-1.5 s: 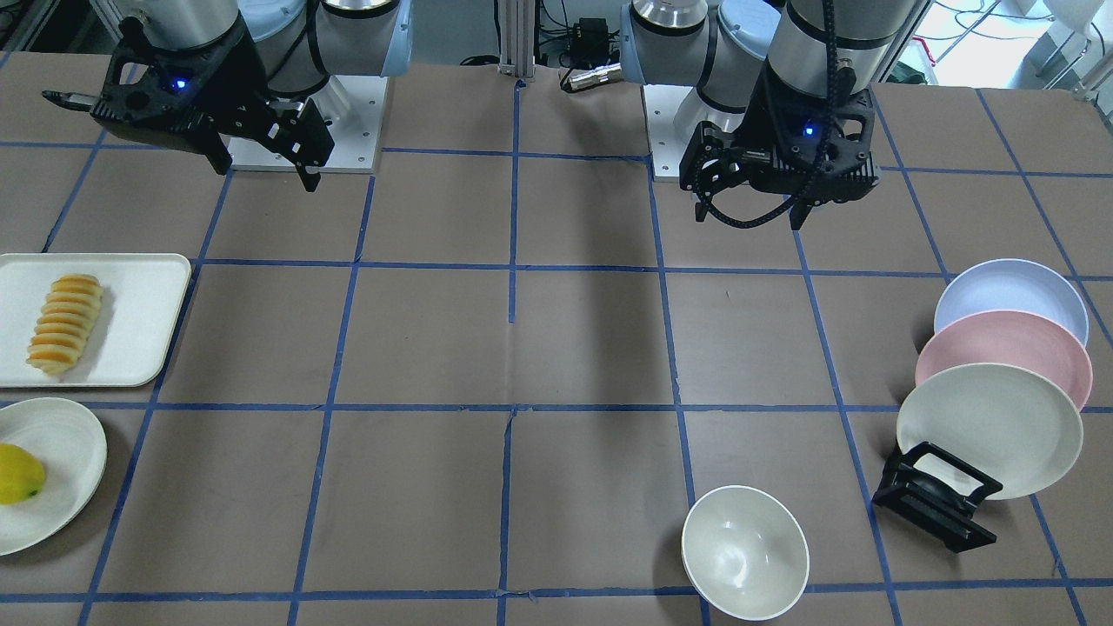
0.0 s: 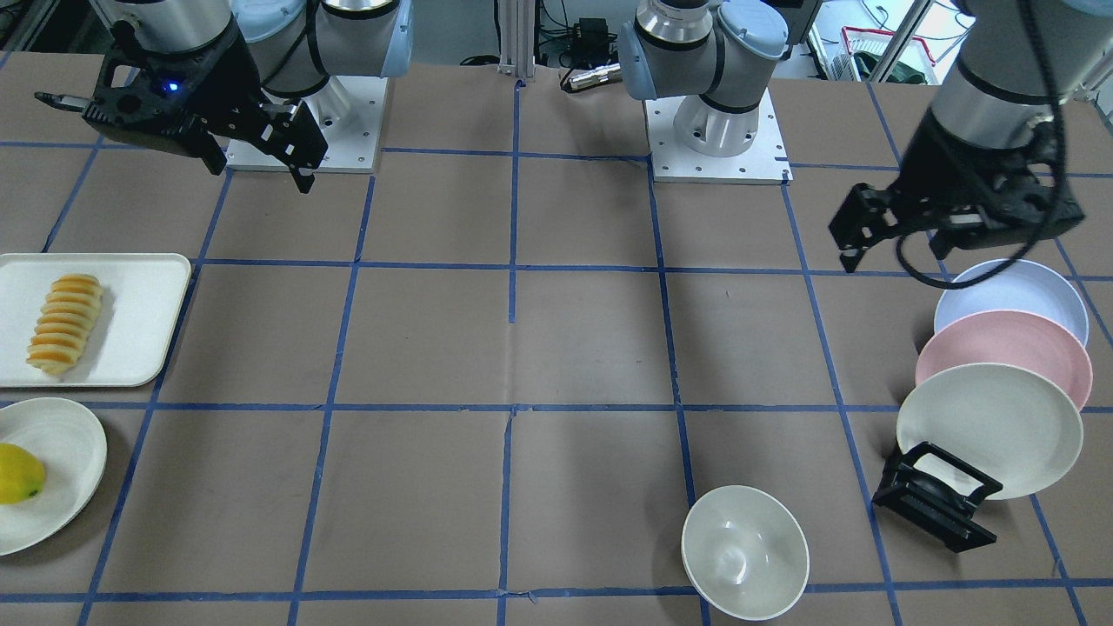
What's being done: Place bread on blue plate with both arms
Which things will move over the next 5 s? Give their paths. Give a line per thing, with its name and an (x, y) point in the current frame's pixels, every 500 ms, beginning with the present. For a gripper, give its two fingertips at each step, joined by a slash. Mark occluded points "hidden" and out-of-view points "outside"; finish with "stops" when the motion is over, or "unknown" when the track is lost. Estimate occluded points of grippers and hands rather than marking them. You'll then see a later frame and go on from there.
sliced yellow bread loaf: (64, 323) (64, 323) (64, 323) (64, 323) (64, 323) (64, 323) (64, 323) (64, 323) (61, 322) (47, 318) (33, 314)
blue plate: (1012, 315) (1012, 315) (1012, 315) (1012, 315) (1012, 315) (1012, 315) (1016, 314) (1026, 311) (1025, 302) (990, 272) (955, 242)
robot's left gripper: (928, 254)/(845, 266) (1035, 236)/(979, 266) (1084, 221)/(1051, 259) (1078, 235)/(1054, 274) (1065, 254)/(1042, 291) (1048, 267)/(1032, 291) (1043, 280)/(1037, 289) (1056, 281)/(1056, 281) (1073, 270)/(1073, 270) (1074, 228)/(1074, 228) (1016, 189)/(1016, 189)
robot's right gripper: (305, 185)/(225, 169) (289, 193)/(208, 179) (212, 215)/(136, 203) (143, 232)/(71, 225) (100, 252)/(30, 248) (93, 291)/(24, 289) (92, 302)/(27, 301) (95, 311)/(30, 310) (91, 313)/(44, 312) (72, 313)/(61, 312) (50, 305)/(41, 305)

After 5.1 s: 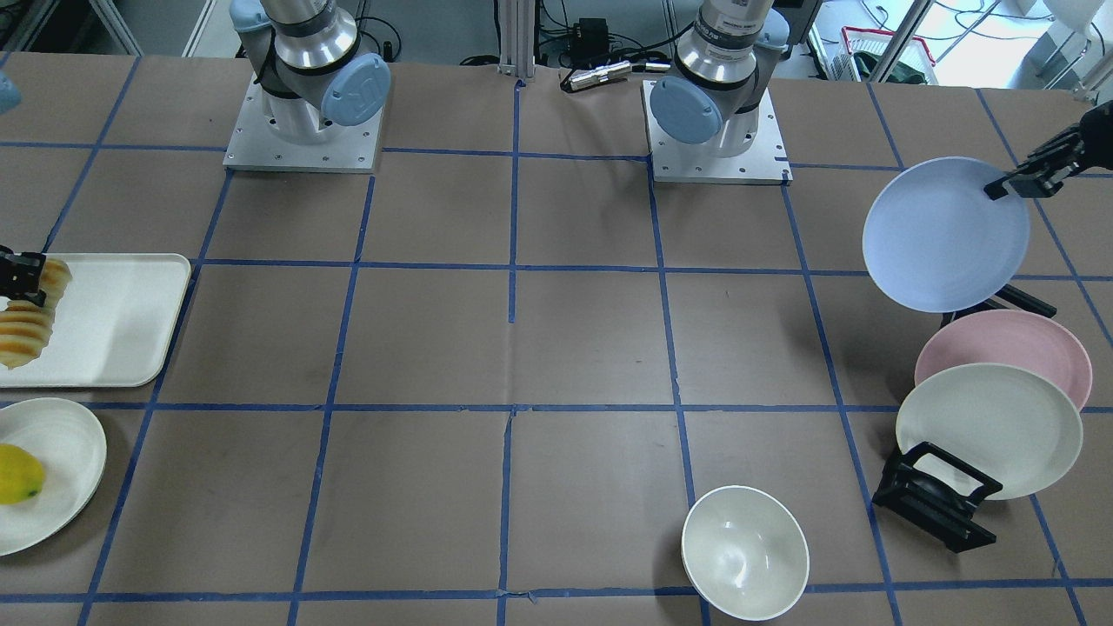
sliced yellow bread loaf: (30, 313) (61, 316) (92, 319) (146, 320) (222, 324) (307, 336) (407, 350) (469, 364) (508, 379) stops
blue plate: (946, 235) (810, 272) (674, 309) (570, 347) (521, 380) (515, 395) stops
robot's left gripper: (987, 193)/(987, 193) (846, 237)/(846, 237) (701, 299)/(701, 299) (596, 324)/(596, 324) (579, 360)/(579, 360) (581, 363)/(569, 367) (658, 354)/(604, 369) (750, 297)/(678, 308) (792, 241)/(707, 237) (819, 228)/(733, 226) (816, 229)/(731, 226)
robot's right gripper: (42, 302)/(33, 302) (39, 311)/(31, 312) (107, 304)/(99, 303) (172, 297)/(164, 296) (237, 299)/(228, 298) (323, 308)/(315, 307) (421, 314)/(413, 314) (486, 335)/(479, 335) (512, 351)/(506, 351) (519, 362)/(513, 363) (531, 363)/(502, 366)

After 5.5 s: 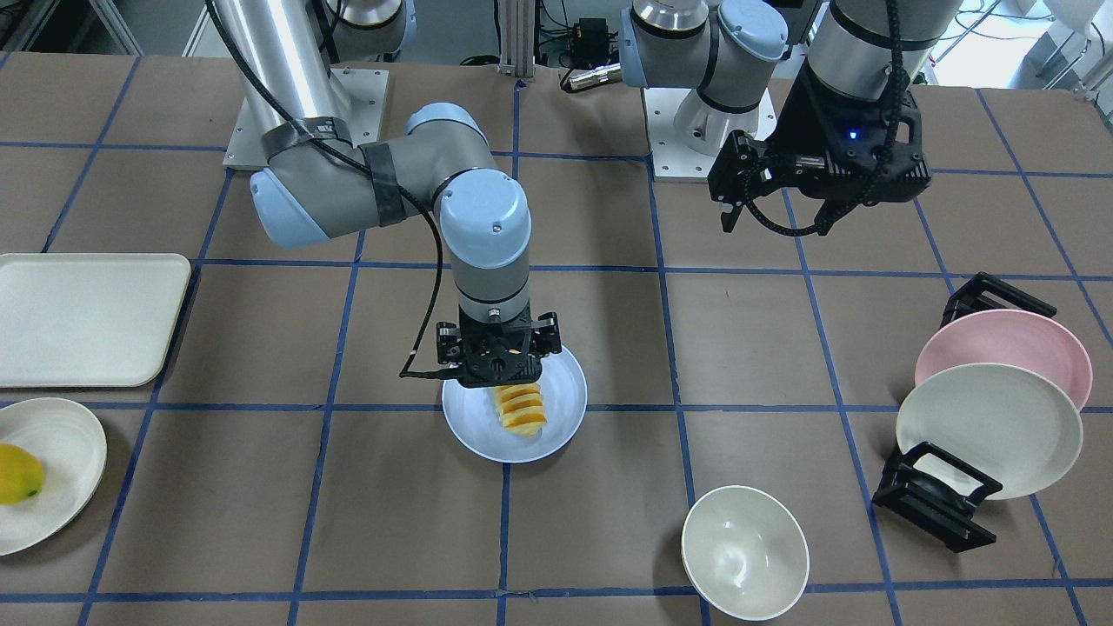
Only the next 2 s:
robot's right gripper: (532, 359)/(470, 364) (422, 326)/(348, 319) (339, 261)/(254, 249) (295, 233)/(206, 220) (295, 233)/(206, 221)

